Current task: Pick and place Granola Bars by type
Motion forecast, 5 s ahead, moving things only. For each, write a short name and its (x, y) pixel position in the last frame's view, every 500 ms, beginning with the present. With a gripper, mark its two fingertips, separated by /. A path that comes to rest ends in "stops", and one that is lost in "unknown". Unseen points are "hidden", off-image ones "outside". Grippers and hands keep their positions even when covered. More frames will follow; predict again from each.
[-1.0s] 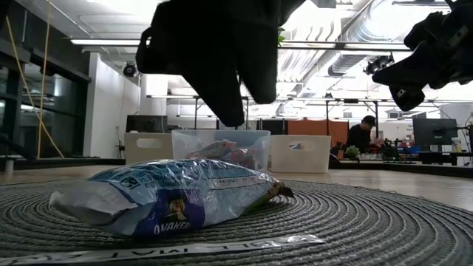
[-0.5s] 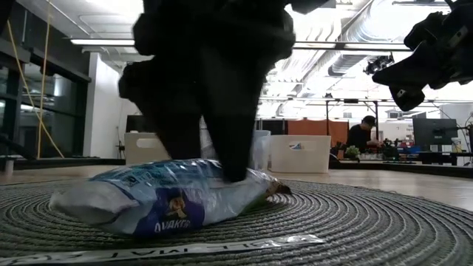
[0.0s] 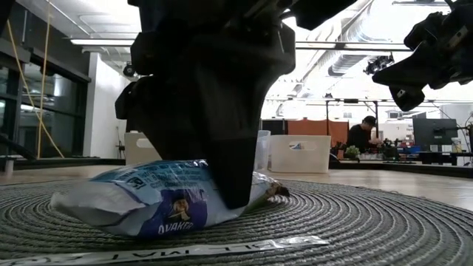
blue Quaker granola bar: (171, 198) (215, 140) (259, 82) (262, 65) (184, 71) (154, 79) (168, 89) (168, 100) (159, 133) (153, 147) (154, 151)
robot's left gripper: (210, 209)/(244, 211) (221, 211)/(229, 211) (292, 111)/(299, 108) (275, 72)/(278, 70) (192, 74)/(194, 73) (163, 82)/(164, 82) (174, 88)/(176, 88) (175, 98)/(176, 98) (170, 136)/(172, 136) (167, 141)/(169, 140) (164, 142)/(170, 139)

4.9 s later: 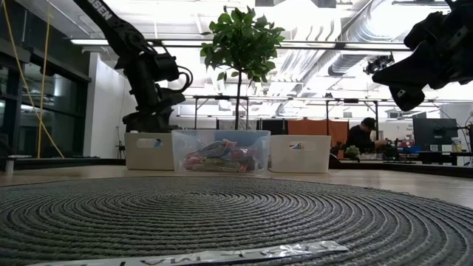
robot's left gripper: (165, 141)/(170, 140) (170, 133)/(179, 128) (178, 57)/(183, 45) outside outside outside outside outside (39, 23)/(39, 23) (90, 54)/(90, 54) (88, 53)/(88, 53)

